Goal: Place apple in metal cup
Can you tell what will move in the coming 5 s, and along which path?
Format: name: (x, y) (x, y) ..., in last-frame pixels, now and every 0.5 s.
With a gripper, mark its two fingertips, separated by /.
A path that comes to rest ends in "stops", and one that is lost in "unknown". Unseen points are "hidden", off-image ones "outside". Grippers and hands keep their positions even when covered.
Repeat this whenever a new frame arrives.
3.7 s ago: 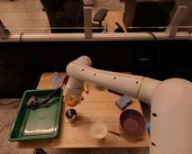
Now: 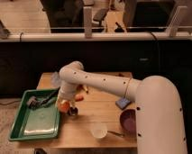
red-orange apple: (64, 106) (64, 106) (64, 105) (65, 105) (67, 106) (70, 108) (71, 107) (72, 109) stops
robot's right gripper: (72, 107)/(53, 106) (65, 106)/(60, 106) (63, 106)/(62, 106) (62, 105)/(60, 105) (63, 108)/(61, 108) (68, 109)/(66, 109) (75, 109)/(62, 109) (81, 108)/(58, 108) stops

